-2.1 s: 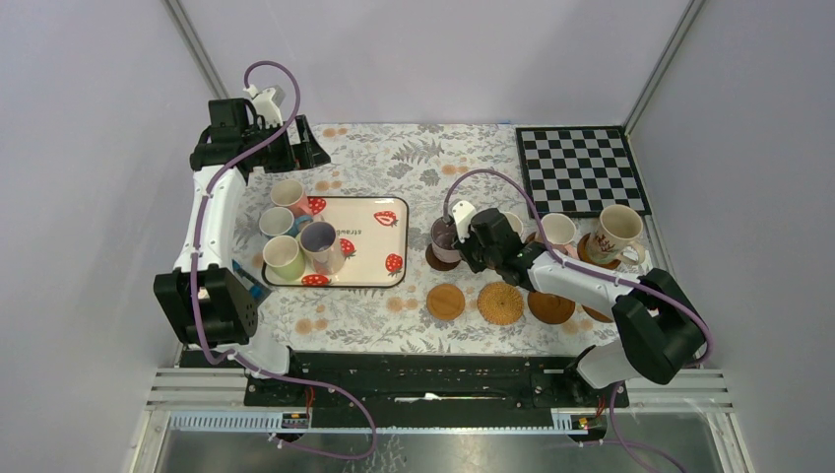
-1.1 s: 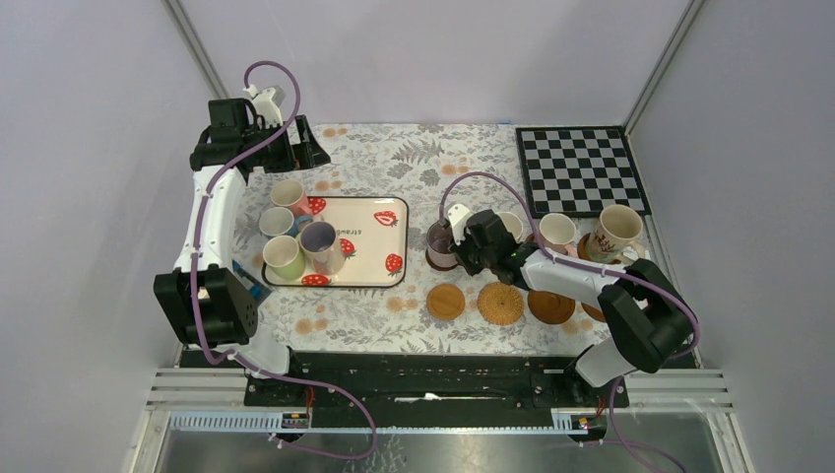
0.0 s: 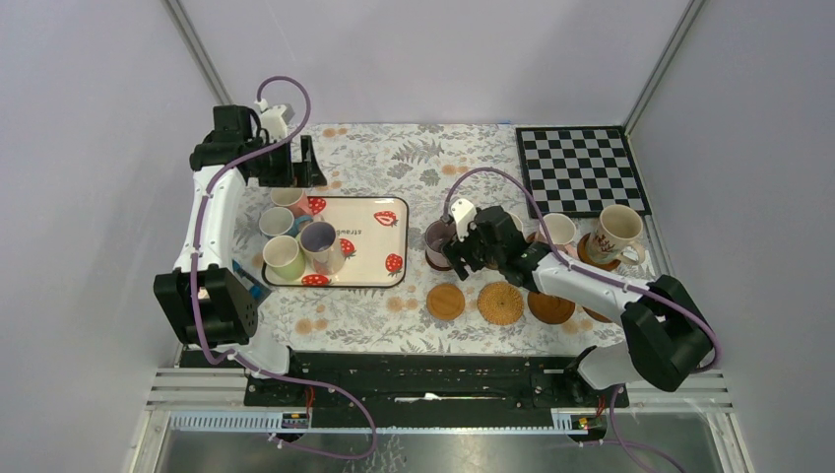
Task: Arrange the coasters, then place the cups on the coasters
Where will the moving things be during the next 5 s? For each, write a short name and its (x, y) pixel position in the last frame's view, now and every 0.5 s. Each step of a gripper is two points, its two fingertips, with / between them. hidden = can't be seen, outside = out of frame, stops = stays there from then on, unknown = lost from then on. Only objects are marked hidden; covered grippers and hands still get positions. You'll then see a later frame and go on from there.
tall pale pink mug with bluish interior: (322, 247) (322, 247) (322, 247) (327, 248) (331, 248) (337, 251) stops
robot's left gripper: (293, 181)/(325, 181) (290, 226)/(323, 227) (302, 224)/(335, 227) (313, 224)/(346, 228) (338, 224)/(368, 231) (367, 237)/(390, 248) (350, 190)/(377, 197) (293, 172)/(325, 168) (281, 181)/(312, 172) (277, 186)/(307, 174) (279, 190)/(308, 178)
robot's right gripper: (449, 262)/(470, 239) (438, 237)/(463, 212) (436, 233)/(463, 208) (438, 234)/(465, 208) (440, 236)/(467, 210) (447, 230)/(476, 205) (441, 230)/(466, 202) (377, 241)/(389, 209) (364, 258)/(367, 228) (357, 268)/(357, 246) (357, 260)/(357, 253)

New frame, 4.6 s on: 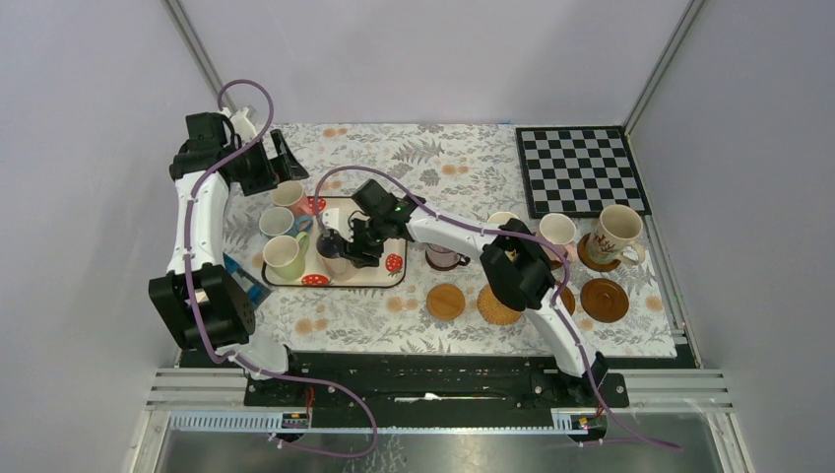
tall pale pink mug with bluish interior: (338, 253) (337, 253) (355, 231) (426, 164) (513, 193) (561, 217) (592, 227) (608, 248) (611, 259) (611, 269) (611, 278)
robot's left gripper: (277, 185)/(307, 173) (280, 189)/(309, 177) (281, 182)/(309, 170) (296, 179)/(324, 171) (334, 181)/(361, 179) (352, 179)/(379, 179) (353, 176)/(380, 176) (360, 170)/(387, 171) (361, 158)/(389, 160) stops
robot's right gripper: (357, 267)/(357, 248) (359, 261)/(359, 254) (365, 243)/(366, 236) (444, 182)/(449, 176) (528, 218)/(534, 212) (568, 242)/(575, 237) (611, 245)/(618, 242) (625, 272)/(632, 268) (623, 288)/(629, 283) (628, 296)/(633, 291) (624, 303)/(630, 298)

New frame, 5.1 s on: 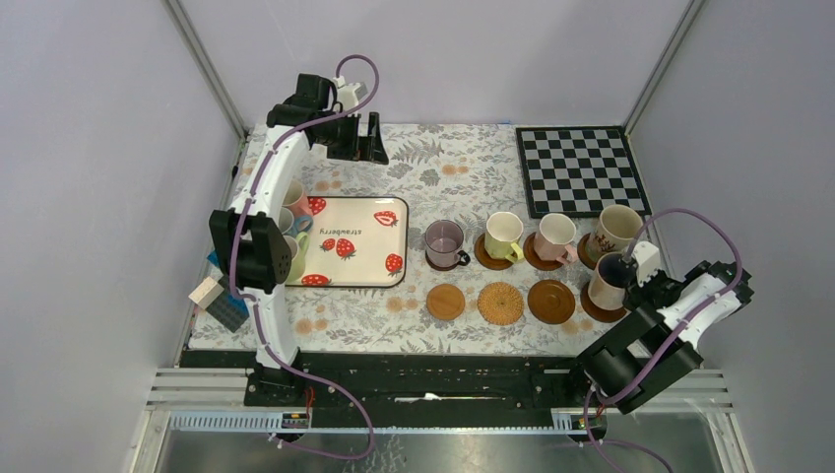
robot's right gripper: (625, 303)/(630, 298) (627, 303)/(633, 298) (622, 309)/(627, 304) (624, 310)/(629, 306) (624, 311)/(629, 306) (628, 314)/(633, 309) (627, 318)/(637, 308) (622, 323)/(634, 309) (626, 325)/(643, 306) (636, 318)/(659, 290) (624, 256)/(648, 230)

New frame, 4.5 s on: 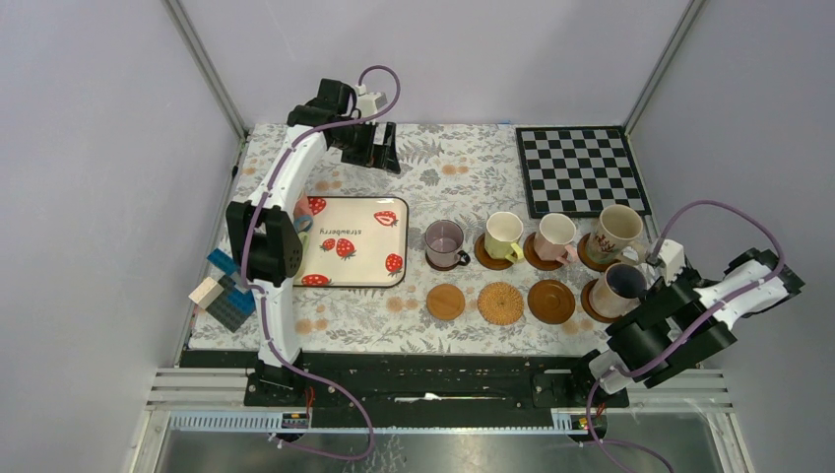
light green mug: (284, 256) (284, 256) (284, 256) (284, 256) (284, 256) (284, 256) (284, 256) (292, 256) (309, 257) (327, 258) (341, 259)
robot's left gripper: (372, 166)/(400, 170) (374, 164)/(401, 166) (336, 153)/(365, 153) (258, 178)/(292, 176) (270, 220)/(294, 228) (302, 220)/(317, 234) (299, 230)/(312, 243) (302, 240)/(310, 250) (328, 246)/(330, 250) (355, 248)/(357, 252) (362, 243)/(367, 256)
robot's right gripper: (636, 317)/(659, 290) (622, 252)/(647, 226) (563, 188)/(587, 164) (506, 182)/(524, 158) (494, 184)/(510, 161) (493, 188)/(510, 165) (494, 188)/(511, 164) (495, 190)/(512, 166) (496, 192)/(514, 168) stops

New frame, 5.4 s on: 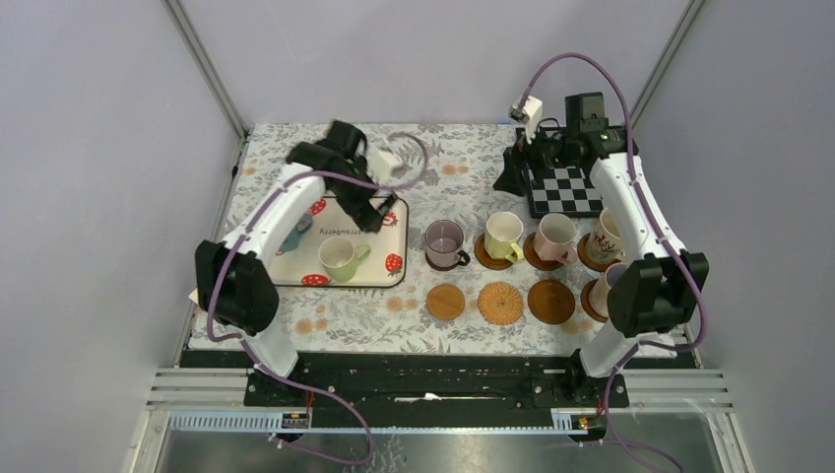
light green mug: (342, 259) (342, 259) (341, 259) (339, 260) (336, 261) (341, 263) (349, 264) (378, 254) (440, 226) (491, 228) (523, 250)
robot's left gripper: (358, 204)/(379, 230) (293, 163)/(328, 165) (274, 181)/(309, 174) (270, 185)/(304, 176) (270, 189)/(304, 178) (273, 189)/(305, 178) (275, 191)/(307, 180) (278, 188)/(309, 177) (282, 187)/(312, 177) (290, 183)/(318, 173) (298, 177)/(326, 169)
robot's right gripper: (493, 187)/(510, 162) (418, 193)/(425, 164) (370, 258)/(366, 229) (359, 269)/(353, 248) (367, 274)/(365, 265) (359, 270)/(357, 253) (362, 264)/(361, 260) (393, 256)/(393, 252) (453, 225)/(455, 220) (518, 245)/(522, 242) (547, 276)/(550, 272)

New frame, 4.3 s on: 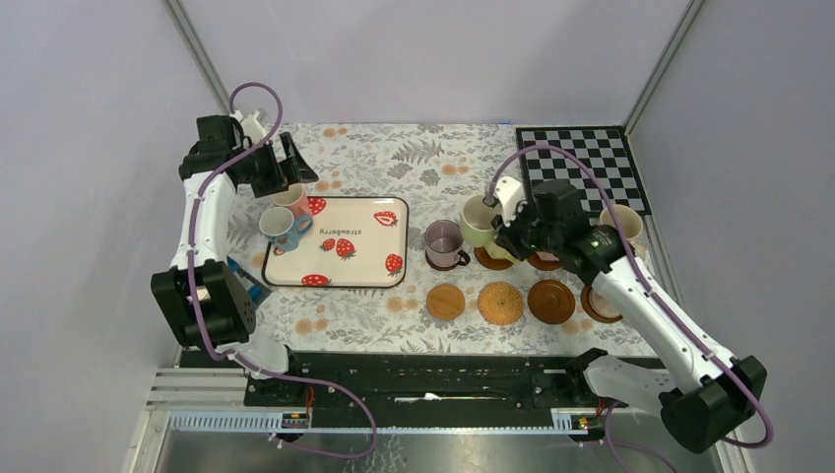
light green mug: (480, 221) (512, 243) (544, 265) (552, 274) (553, 283) (554, 288) stops
robot's left gripper: (288, 187)/(316, 176) (296, 179)/(324, 170) (300, 177)/(328, 169) (301, 167)/(330, 160) (306, 164)/(334, 158) stops
robot's right gripper: (497, 239)/(500, 235) (538, 266)/(542, 263) (561, 287)/(565, 284) (567, 291)/(571, 288) (567, 302)/(571, 299) (568, 306)/(571, 303) (565, 316)/(575, 304) (566, 323)/(578, 309) (565, 300)/(589, 272) (534, 282)/(551, 254) (531, 282)/(550, 256)

